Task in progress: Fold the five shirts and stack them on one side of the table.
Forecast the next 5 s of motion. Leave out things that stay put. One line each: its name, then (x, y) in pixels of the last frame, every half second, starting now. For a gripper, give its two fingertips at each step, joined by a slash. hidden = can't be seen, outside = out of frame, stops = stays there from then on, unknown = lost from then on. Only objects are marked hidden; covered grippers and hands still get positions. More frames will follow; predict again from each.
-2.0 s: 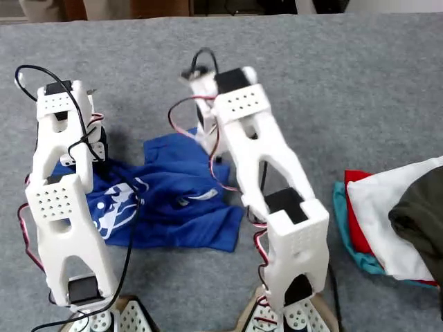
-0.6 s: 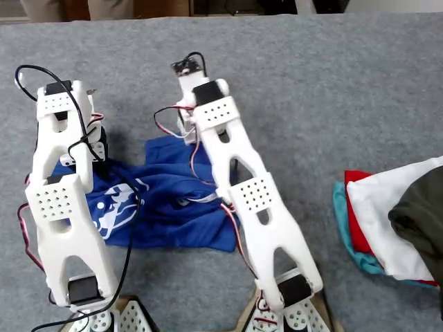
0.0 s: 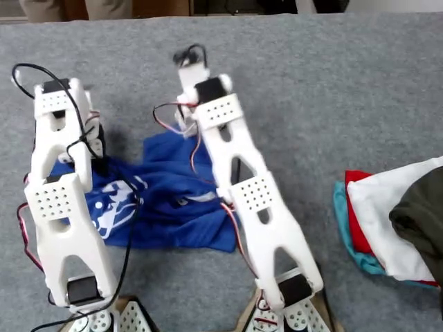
blue printed T-shirt: (152, 196) (154, 147) (162, 140) (170, 169) (169, 168) (163, 153) (163, 146) (166, 142) (170, 138) (176, 152) (180, 167)
left gripper: (96, 166)/(102, 165) (51, 106)/(57, 104) (30, 94)/(34, 89) (16, 130)/(21, 126) (28, 122)/(33, 120) (41, 94)/(45, 91) (44, 83)/(49, 80) (50, 81)/(55, 78) (55, 80)/(60, 77) (57, 115)/(62, 112) (58, 149)/(63, 146)
right gripper: (197, 140)/(202, 137) (231, 35)/(237, 32) (259, 16)/(268, 13) (281, 32)/(292, 27) (264, 34)/(273, 31) (246, 25)/(252, 23) (245, 18)/(251, 16) (245, 14)/(251, 12) (245, 10)/(251, 8) (247, 30)/(253, 28) (246, 59)/(252, 57)

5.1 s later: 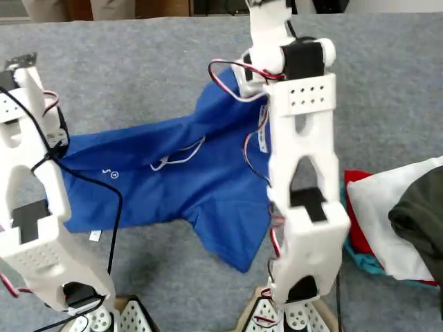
blue printed T-shirt: (179, 172) (172, 181) (170, 185) (170, 186) (170, 187) (170, 187) (168, 183) (163, 173) stops
left gripper: (57, 154)/(63, 152) (53, 163)/(58, 160) (52, 170)/(57, 168) (51, 181)/(63, 177) (52, 175)/(69, 168) (61, 157)/(81, 150) (67, 151)/(83, 147) (59, 131)/(65, 129) (58, 157)/(67, 155) (57, 184)/(69, 181) (55, 210)/(71, 207)
right gripper: (244, 73)/(251, 71) (260, 140)/(266, 138) (264, 201)/(270, 199) (263, 214)/(276, 211) (261, 202)/(278, 197) (250, 158)/(268, 153) (236, 135)/(251, 131) (234, 124)/(241, 122) (225, 143)/(235, 139) (216, 162)/(229, 157) (208, 181)/(223, 174)

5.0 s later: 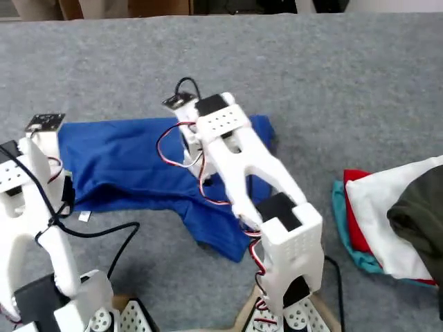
right gripper: (208, 181)/(223, 174) (211, 190)/(225, 183) (215, 198)/(227, 192) (214, 196)/(226, 190) (214, 196)/(226, 189) (212, 207)/(223, 200) (208, 220)/(219, 212) (204, 239)/(214, 230) (198, 267)/(207, 257) (215, 217)/(226, 208) (223, 212)/(235, 204)

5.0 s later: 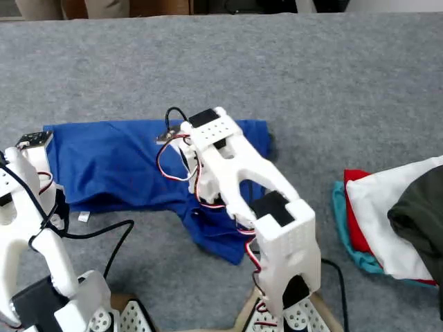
left gripper: (56, 214)/(66, 210) (56, 214)/(66, 210) (56, 214)/(66, 210) (53, 222)/(64, 219) (50, 229)/(61, 228) (47, 231)/(58, 229) stops
right gripper: (223, 212)/(235, 204) (211, 227)/(222, 218) (206, 247)/(216, 237) (212, 252)/(222, 240) (218, 257)/(228, 243) (221, 256)/(231, 241) (223, 258)/(233, 243) (225, 260)/(231, 251) (226, 253)/(231, 249) (230, 236)/(234, 231) (234, 207)/(238, 202)

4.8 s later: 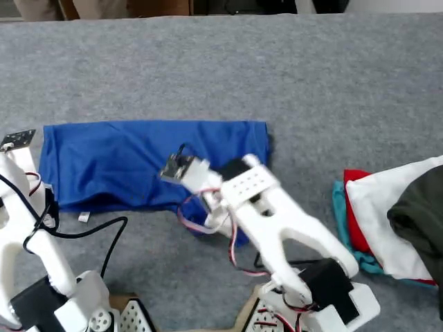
left gripper: (46, 230)/(57, 228) (46, 230)/(57, 228) (46, 230)/(57, 228) (46, 230)/(57, 228) (46, 230)/(57, 228) (44, 227)/(55, 225) (44, 226)/(55, 223) (44, 226)/(55, 223) (44, 228)/(55, 226) (46, 231)/(57, 229) (39, 217)/(52, 214)
right gripper: (233, 223)/(237, 218) (235, 187)/(239, 182) (231, 172)/(236, 166) (226, 176)/(234, 168) (222, 181)/(233, 169) (217, 188)/(230, 174) (202, 171)/(215, 158) (197, 159)/(212, 146) (205, 188)/(218, 174) (199, 189)/(212, 175) (204, 174)/(218, 161)

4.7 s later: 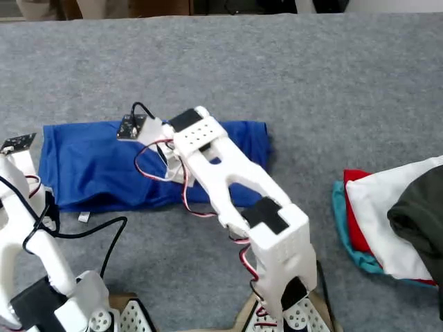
blue printed T-shirt: (154, 165) (154, 165) (154, 165) (154, 165) (154, 165) (154, 165) (150, 165) (120, 162) (116, 160) (137, 162) (159, 163)
left gripper: (47, 232)/(58, 231) (33, 206)/(48, 203) (19, 180)/(37, 174) (30, 177)/(48, 171) (37, 177)/(55, 171) (45, 175)/(56, 171) (42, 170)/(48, 167) outside outside outside (186, 139)/(190, 140)
right gripper: (195, 186)/(208, 172) (210, 166)/(224, 154) (225, 146)/(241, 135) (225, 146)/(241, 135) (225, 146)/(241, 135) (225, 146)/(241, 135) (228, 146)/(244, 134) (259, 130)/(276, 121) (296, 114)/(315, 109) (325, 106)/(344, 104) (354, 97)/(373, 98)

